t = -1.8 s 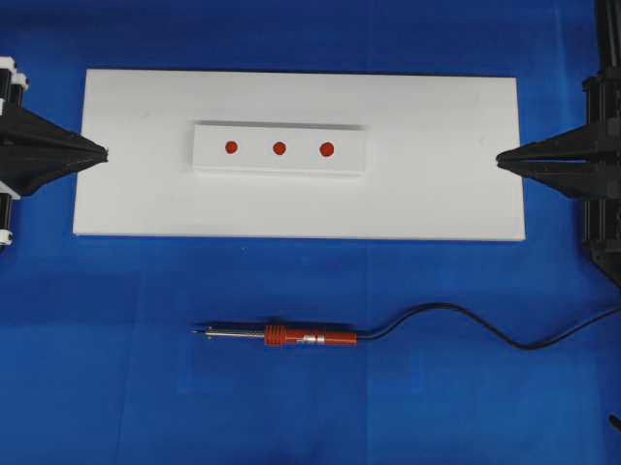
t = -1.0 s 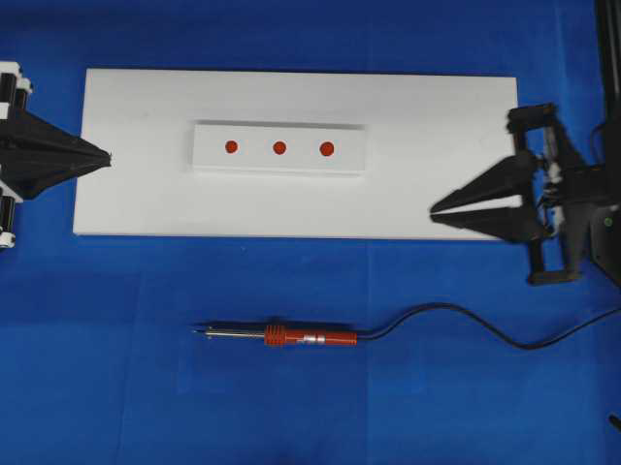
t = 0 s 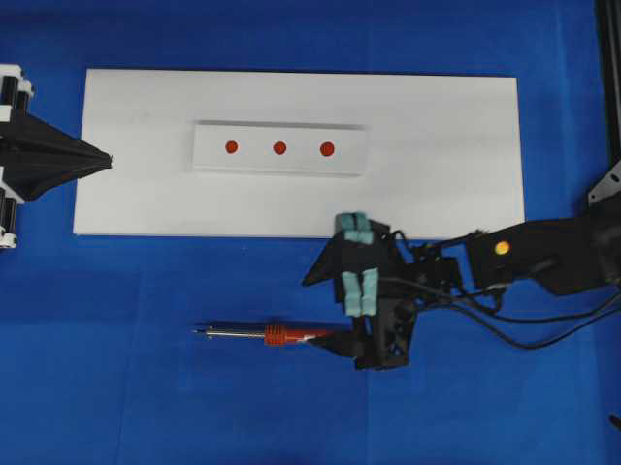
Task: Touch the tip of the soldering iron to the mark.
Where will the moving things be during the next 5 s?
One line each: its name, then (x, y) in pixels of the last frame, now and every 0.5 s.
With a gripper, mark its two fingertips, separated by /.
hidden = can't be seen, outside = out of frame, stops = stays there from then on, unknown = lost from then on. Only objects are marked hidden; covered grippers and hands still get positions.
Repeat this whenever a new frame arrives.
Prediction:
red-handled soldering iron: (278, 335) (278, 335) (278, 331) (281, 337) (289, 326) (294, 313) (299, 258) (308, 146) (319, 89) (336, 98) (361, 114)
robot's right gripper: (313, 348)/(313, 284) (294, 365)/(299, 307) (298, 351)/(300, 331) (302, 346)/(303, 338) (313, 332)/(313, 323) (325, 324)/(325, 314) (320, 275)/(320, 265) (331, 150)/(333, 141) (338, 101)/(340, 92) (353, 107)/(355, 98) (381, 125)/(382, 116)

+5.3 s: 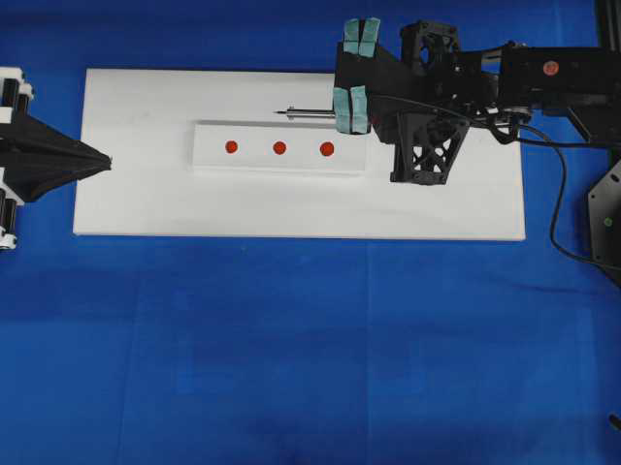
red-handled soldering iron: (360, 116) (358, 116) (347, 121) (332, 132) (323, 139) (315, 147) (310, 151) (309, 151) (309, 150) (307, 121) (309, 107)
robot's right gripper: (379, 125)/(381, 116) (376, 125)/(377, 116) (369, 130)/(371, 121) (339, 140)/(340, 132) (324, 156)/(325, 148) (324, 156)/(325, 148) (324, 156)/(325, 148) (324, 156)/(325, 148) (322, 155)/(324, 147) (326, 125)/(327, 117) (328, 111)/(330, 101)

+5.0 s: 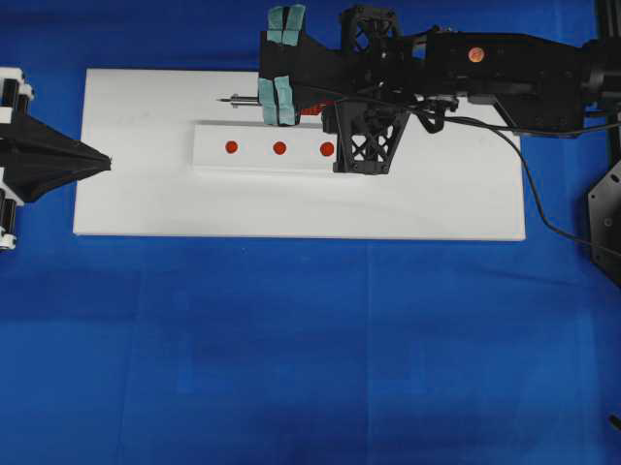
red-handled soldering iron: (309, 107) (338, 110) (375, 114) (375, 114) (375, 117) (370, 130) (361, 146) (358, 150) (358, 150) (358, 150) (360, 140)
robot's right gripper: (328, 111)/(330, 101) (367, 116)/(368, 107) (395, 120)/(397, 111) (396, 121)/(398, 112) (396, 121)/(398, 112) (392, 135)/(393, 127) (378, 151)/(379, 143) stops

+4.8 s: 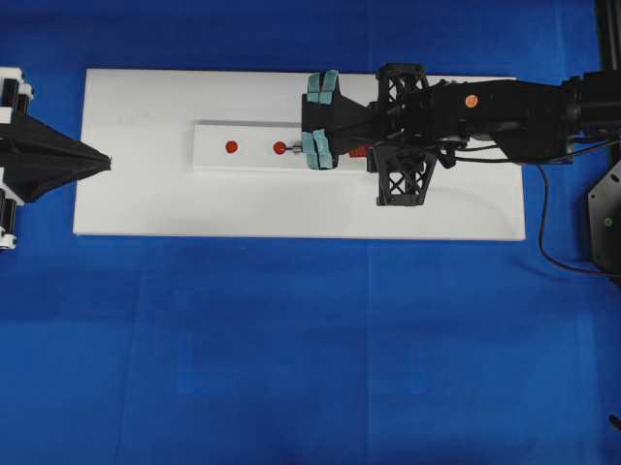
red-handled soldering iron: (358, 150) (364, 123) (370, 105) (383, 106) (429, 111) (434, 111) (432, 121) (412, 147) (408, 157) (408, 155) (408, 152)
robot's right gripper: (377, 154)/(378, 146) (383, 135)/(384, 127) (391, 110)/(393, 101) (402, 110)/(404, 101) (451, 118)/(452, 108) (453, 118)/(455, 109) (453, 125)/(455, 116) (431, 152)/(432, 144) (426, 163)/(427, 154) (427, 157)/(428, 149) (427, 157)/(428, 149)

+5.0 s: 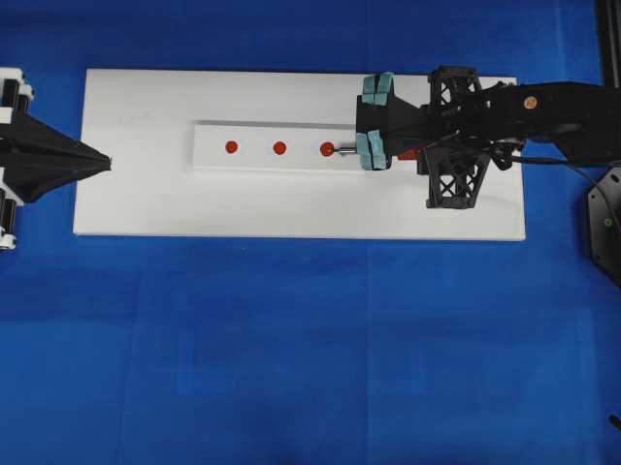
red-handled soldering iron: (408, 152) (408, 152) (408, 152) (420, 130) (430, 113) (429, 177) (436, 287) (421, 297) (323, 303) (296, 313) (279, 325)
robot's right gripper: (427, 158)/(428, 150) (427, 157)/(428, 149) (427, 158)/(428, 150) (432, 150)/(434, 141) (450, 121)/(452, 111) (444, 172)/(446, 163) (457, 289)/(459, 279) (441, 301)/(443, 292) (344, 307)/(345, 297) (312, 313)/(313, 303) (295, 334)/(295, 325)

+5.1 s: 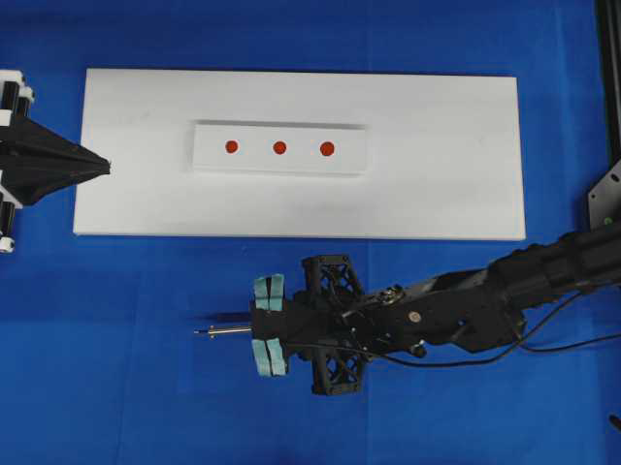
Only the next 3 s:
robot's right gripper: (294, 332)/(295, 324) (291, 333)/(292, 325) (291, 353)/(296, 293) (307, 340)/(313, 281) (324, 324)/(331, 259) (311, 224)/(323, 163) (323, 183)/(338, 121)

